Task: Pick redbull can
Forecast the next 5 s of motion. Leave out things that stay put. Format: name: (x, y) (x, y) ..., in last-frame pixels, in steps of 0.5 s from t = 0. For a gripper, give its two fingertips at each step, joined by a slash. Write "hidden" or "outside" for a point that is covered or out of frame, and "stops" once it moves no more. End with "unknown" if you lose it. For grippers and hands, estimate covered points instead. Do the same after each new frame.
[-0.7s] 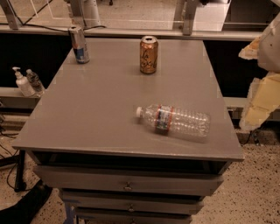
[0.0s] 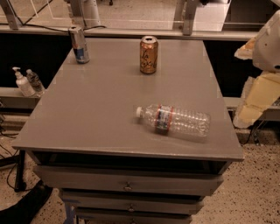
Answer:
robot gripper: (238, 125)/(236, 55) (206, 107)/(209, 47) (173, 92)/(181, 40) (151, 83)/(162, 36) (150, 82)/(162, 35) (134, 74)/(148, 31) (115, 62)/(131, 22) (99, 52)/(116, 17) (89, 49)/(108, 17) (82, 48)/(101, 20) (74, 45)/(91, 19)

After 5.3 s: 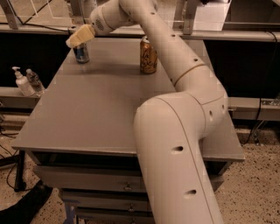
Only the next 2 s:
silver and blue Red Bull can: (79, 45) (79, 45) (79, 45) (82, 41) (86, 35)
robot gripper: (69, 45)/(86, 19) (64, 46)/(80, 21) (66, 43)/(73, 27) (72, 37)/(74, 29) (77, 31)/(79, 22)

